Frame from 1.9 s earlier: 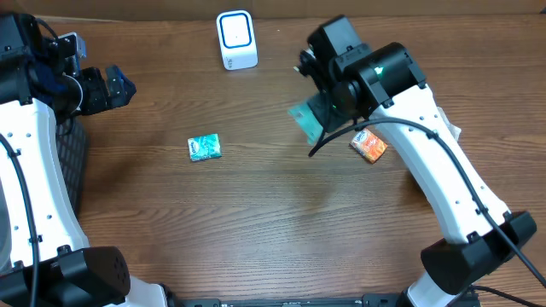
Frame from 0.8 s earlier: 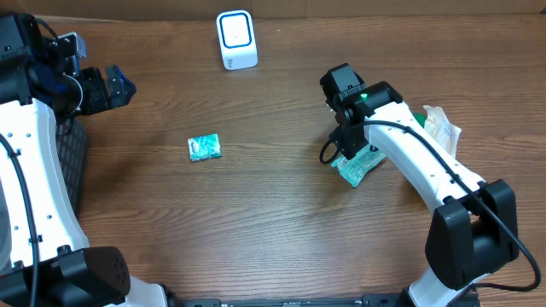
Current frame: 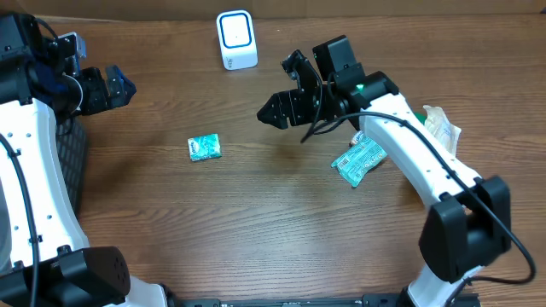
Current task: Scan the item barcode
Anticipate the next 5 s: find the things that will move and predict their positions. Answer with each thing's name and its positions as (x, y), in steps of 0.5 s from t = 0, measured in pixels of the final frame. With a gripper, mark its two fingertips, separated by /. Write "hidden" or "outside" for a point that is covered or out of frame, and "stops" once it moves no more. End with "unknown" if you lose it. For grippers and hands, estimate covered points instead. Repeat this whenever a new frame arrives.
small teal tissue pack: (204, 148) (204, 148) (204, 148) (201, 151) (221, 149) (249, 147) (251, 151) (252, 152) (252, 152) (252, 150) (251, 117)
robot's right gripper: (262, 119)/(283, 113) (218, 136)/(236, 134) (215, 143)/(229, 141) (213, 148)/(217, 147) (233, 152)/(233, 152) (256, 156)/(262, 157) (263, 153)/(286, 149) (259, 150)/(271, 146) (259, 155)/(270, 153) (262, 154)/(263, 153) (255, 144)/(255, 144)

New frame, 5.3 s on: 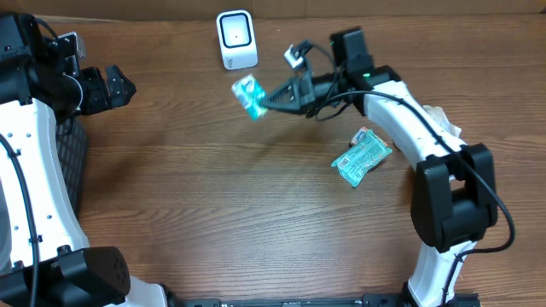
small teal tissue pack: (250, 96) (260, 81) (259, 82) (282, 115) (266, 30) hidden hidden (241, 38) (272, 53) (324, 85) (385, 148)
robot's right gripper: (265, 105)/(265, 105) (276, 94)/(276, 94) (273, 95)/(273, 95) (291, 130)/(291, 130) (285, 26)/(286, 26) (256, 8)/(256, 8) (244, 31)/(244, 31) (243, 32)/(244, 32) (259, 45)/(260, 45) (350, 104)/(350, 104) (391, 143)/(396, 143)

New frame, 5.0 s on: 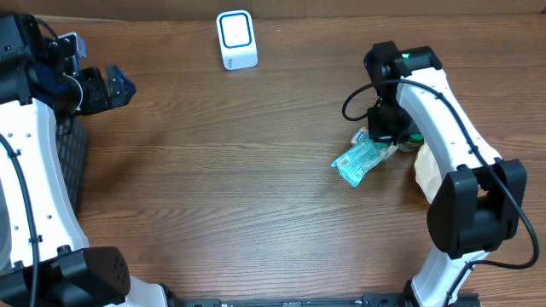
small teal tissue pack: (385, 148) (377, 189) stops
robot's right gripper: (391, 143)/(396, 143) (372, 137)/(417, 134) (361, 113)/(407, 112) (403, 164)/(458, 156) (430, 196)/(490, 184) (424, 138)/(486, 131) (392, 145)/(442, 136) (376, 175)/(419, 164) (372, 180)/(414, 170) stops

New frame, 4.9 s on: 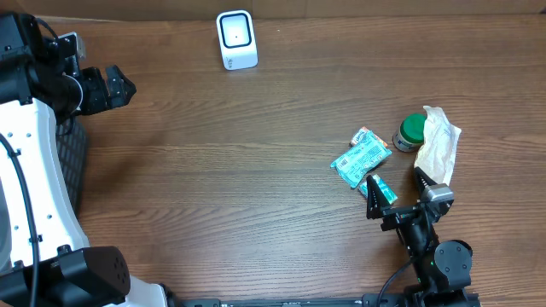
robot's left gripper: (83, 105)/(128, 91) (83, 105)/(128, 91) (64, 101)/(121, 90) (100, 127)/(157, 126) (122, 150)/(177, 155) (134, 168)/(185, 174) (143, 176)/(191, 183) stops

